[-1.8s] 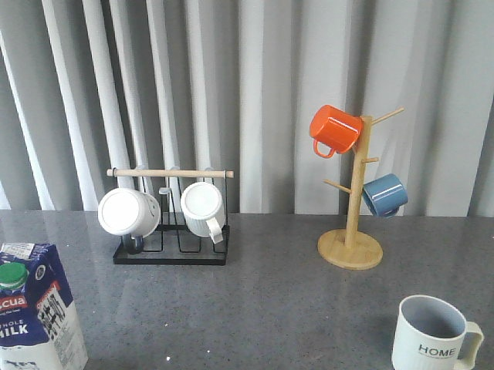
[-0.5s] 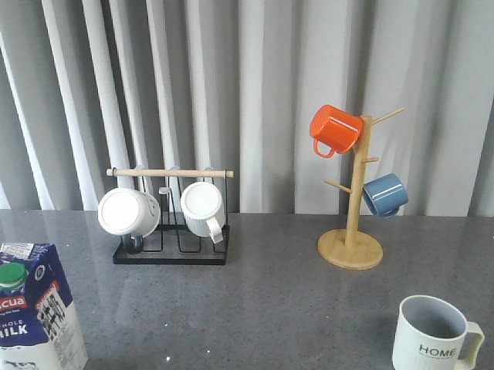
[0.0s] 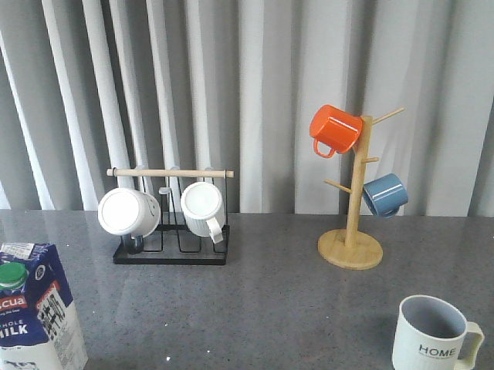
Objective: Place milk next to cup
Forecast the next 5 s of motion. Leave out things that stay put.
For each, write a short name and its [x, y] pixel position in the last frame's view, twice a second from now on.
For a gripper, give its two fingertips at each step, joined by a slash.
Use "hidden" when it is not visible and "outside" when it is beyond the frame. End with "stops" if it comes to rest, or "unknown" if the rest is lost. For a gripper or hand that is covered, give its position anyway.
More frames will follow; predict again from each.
white HOME mug: [434, 337] [434, 337] [434, 337] [434, 337] [434, 337] [434, 337] [434, 337] [434, 337] [434, 337] [437, 337] [388, 323]
robot's right gripper: outside outside outside outside outside outside outside outside outside outside [474, 357]/[476, 356]

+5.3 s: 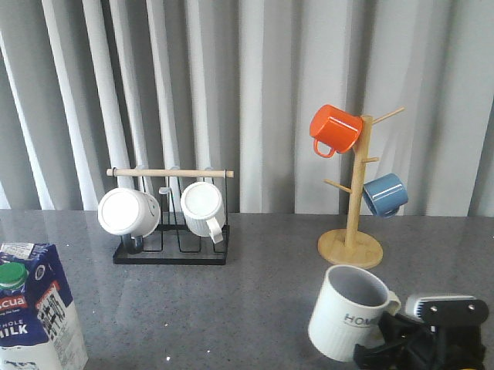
white HOME mug: [350, 313] [295, 337] stops
robot's left gripper: outside outside outside outside outside outside outside outside outside outside outside/[50, 269]
robot's right gripper: [405, 325]/[407, 325] [350, 351]/[352, 351] [344, 353]/[354, 352] [340, 348]/[360, 346] [375, 368]/[396, 361] outside outside stops

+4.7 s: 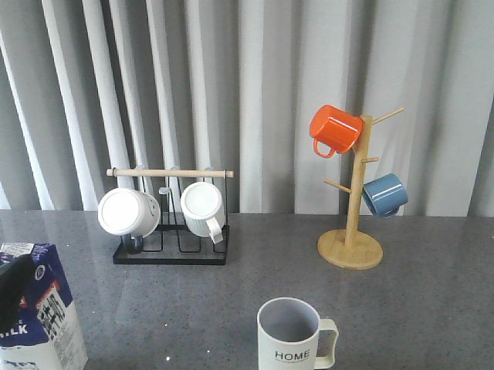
blue and white milk carton: [37, 312] [38, 311] [40, 309] [44, 297] [43, 267] [85, 267] [164, 270] [192, 293] [210, 307] stops
robot's left gripper: outside/[25, 259] [6, 285]/[60, 281] [25, 297]/[56, 293] [18, 268]/[46, 262] [8, 242]/[35, 236] [56, 226]/[91, 226] [171, 254]/[202, 252] [195, 289]/[225, 284] [195, 295]/[225, 290] [199, 295]/[229, 290] [199, 295]/[229, 290]

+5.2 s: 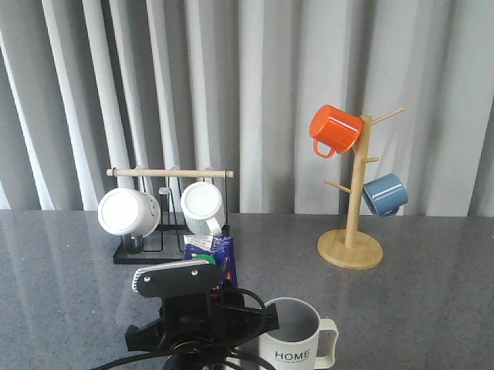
robot's left gripper: [200, 295]/[230, 290] [186, 297]/[241, 290] [188, 198]/[250, 194] [129, 156]/[129, 156] [282, 71]/[282, 71] [285, 226]/[285, 226] outside outside stops

